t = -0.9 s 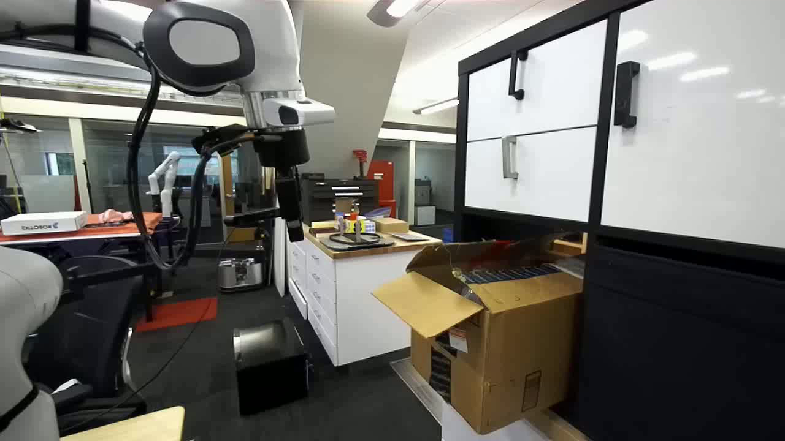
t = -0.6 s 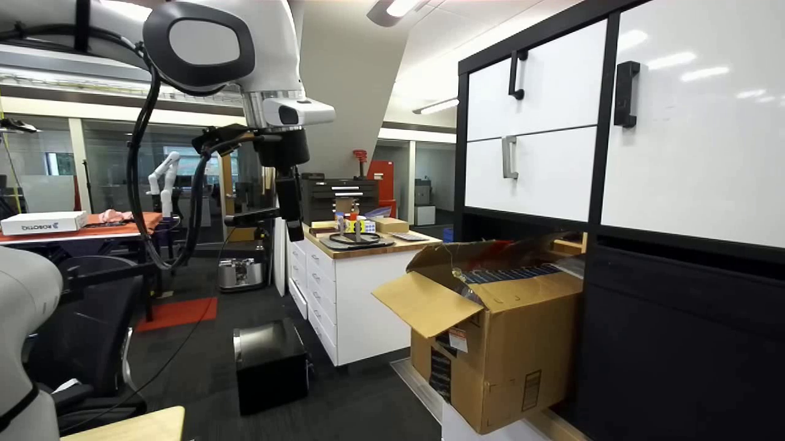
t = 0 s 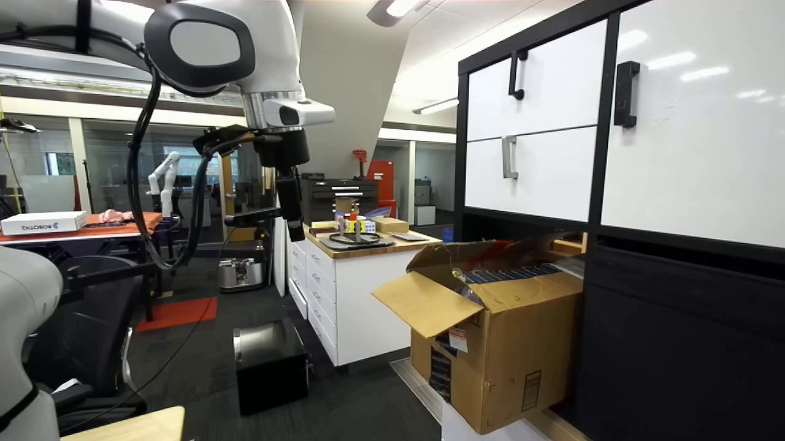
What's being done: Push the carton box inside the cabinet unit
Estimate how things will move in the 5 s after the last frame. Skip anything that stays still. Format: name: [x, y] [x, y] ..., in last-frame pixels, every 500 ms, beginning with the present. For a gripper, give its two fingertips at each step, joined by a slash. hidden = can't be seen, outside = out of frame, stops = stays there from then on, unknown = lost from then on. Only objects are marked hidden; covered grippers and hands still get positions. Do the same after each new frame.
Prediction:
brown cardboard box: [491, 328] [491, 328] [491, 328] [491, 329] [492, 329] [494, 329] [497, 327] [500, 325] [509, 318] [517, 313] [526, 311]
black robot gripper: [298, 241]/[296, 239] [341, 251]/[338, 249] [385, 287]/[381, 284] [403, 307]/[399, 304] [420, 327]/[416, 324] [435, 342]/[432, 338] [441, 337]/[437, 333] [447, 331]/[444, 328] [462, 320]/[459, 317] [479, 314]/[475, 310] [498, 311]/[494, 307]

